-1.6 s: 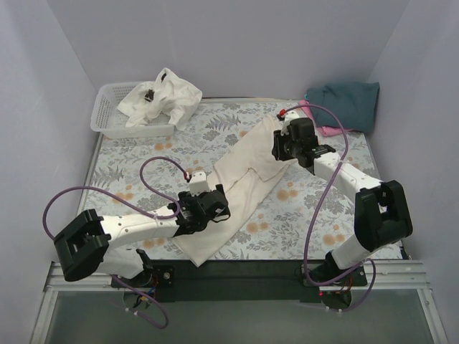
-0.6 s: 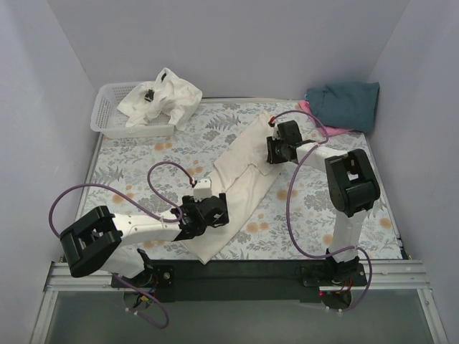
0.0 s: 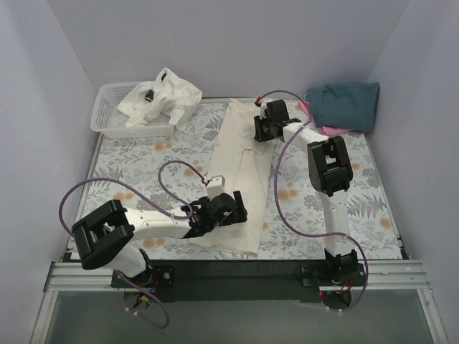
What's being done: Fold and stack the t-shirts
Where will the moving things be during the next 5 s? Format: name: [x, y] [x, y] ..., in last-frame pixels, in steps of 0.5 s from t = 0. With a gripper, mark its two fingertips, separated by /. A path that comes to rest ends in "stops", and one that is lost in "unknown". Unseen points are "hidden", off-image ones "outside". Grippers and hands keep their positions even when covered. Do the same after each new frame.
cream t-shirt: [239, 179] [242, 178] [245, 176] [245, 176] [245, 176] [245, 176] [245, 176] [245, 176] [245, 176] [245, 176] [244, 171]
robot's left gripper: [224, 216]/[247, 213] [237, 215]/[260, 212] [239, 216]/[262, 214] [226, 187]/[252, 188] [206, 205]/[229, 205] [205, 229]/[225, 226] [207, 241]/[225, 237] [210, 246]/[226, 243] [213, 249]/[223, 247] [213, 251]/[215, 250] [214, 240]/[216, 240]
robot's right gripper: [256, 138]/[260, 137] [252, 135]/[256, 133] [252, 135]/[256, 134] [265, 127]/[274, 124] [274, 193]/[287, 189] [274, 219]/[284, 217] [274, 236]/[283, 235] [272, 247]/[281, 246] [271, 246]/[278, 245] [271, 245]/[277, 244] [271, 236]/[273, 236]

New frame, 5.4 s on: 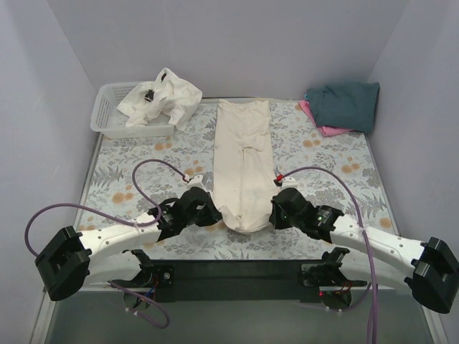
cream t-shirt: [244, 166] [244, 158] [244, 152] [245, 147] stops
robot's left gripper: [220, 216]/[222, 215] [218, 190]/[220, 190] [217, 174]/[219, 174] [220, 157]/[222, 156] [219, 151]/[221, 150] [218, 151]/[222, 149] [205, 134]/[223, 127] [226, 160]/[244, 157] [235, 168]/[252, 166] [236, 172]/[253, 170] [223, 171]/[243, 170]
robot's right gripper: [270, 218]/[271, 218] [268, 187]/[270, 187] [266, 167]/[268, 167] [267, 154]/[269, 154] [268, 151]/[270, 151] [267, 146]/[272, 145] [269, 131]/[286, 129] [260, 151]/[272, 149] [256, 149]/[268, 147] [265, 152]/[276, 150] [272, 175]/[285, 173]

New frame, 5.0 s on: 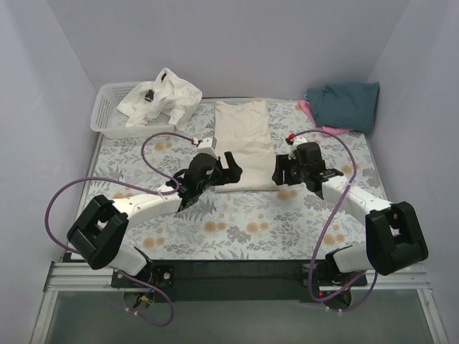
cream t-shirt: [244, 147] [244, 147] [244, 147] [244, 147] [244, 147] [248, 161] [248, 171] [248, 158] [248, 154] [249, 150] [249, 150]
robot's left gripper: [221, 172]/[241, 170] [206, 190]/[226, 185] [212, 189]/[228, 185] [217, 189]/[229, 186] [219, 190]/[221, 190] [216, 202]/[218, 202] [216, 215]/[218, 214] [222, 163]/[224, 163] [222, 144]/[224, 144] [224, 130]/[226, 130] [225, 126]/[227, 125]
robot's right gripper: [273, 177]/[285, 175] [273, 181]/[286, 180] [271, 184]/[283, 183] [268, 185]/[277, 184] [271, 185]/[273, 185] [270, 205]/[272, 205] [270, 219]/[272, 219] [269, 174]/[270, 174] [271, 153]/[273, 153] [273, 139]/[275, 139] [272, 135]/[273, 135]

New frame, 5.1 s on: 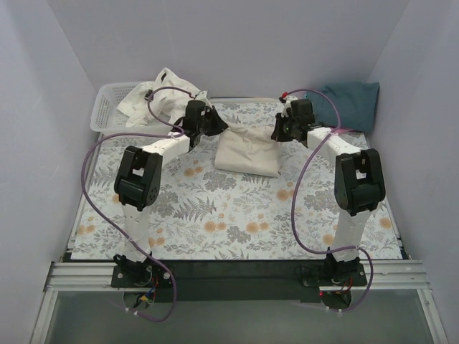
cream t-shirt: [249, 150] [250, 145] [250, 144] [250, 144] [250, 144] [250, 143] [250, 142] [253, 139] [270, 127] [287, 114] [301, 104]
robot's left gripper: [225, 126]/[227, 126] [227, 120]/[230, 119] [217, 112]/[233, 108] [230, 130]/[246, 128] [225, 149]/[241, 146] [227, 149]/[242, 146] [227, 148]/[243, 146] [228, 148]/[243, 147] [227, 136]/[244, 135] [224, 148]/[240, 147] [223, 155]/[239, 154]
robot's right gripper: [272, 136]/[274, 136] [274, 129]/[276, 129] [269, 117]/[290, 115] [271, 141]/[292, 141] [270, 150]/[288, 152] [266, 147]/[282, 150] [253, 145]/[267, 146] [259, 147]/[260, 148] [273, 123]/[274, 123] [302, 109]/[304, 108] [310, 97]/[312, 97]

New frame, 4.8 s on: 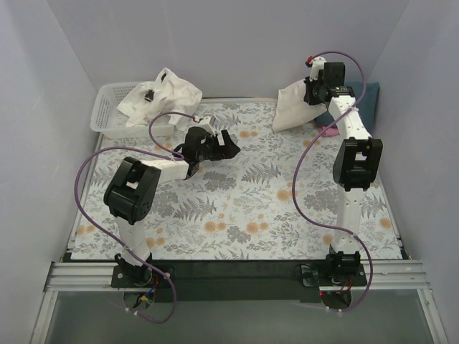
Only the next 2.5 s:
cream t-shirt: [298, 107] [307, 100] [317, 96] [335, 95] [337, 98] [339, 101]
robot's left gripper: [224, 151]/[240, 150] [222, 162]/[238, 160] stops
robot's right gripper: [306, 99]/[308, 98] [321, 91]/[323, 90] [337, 91]/[339, 90] [351, 92]/[353, 92] [355, 93]/[367, 93] [353, 91]/[378, 92]

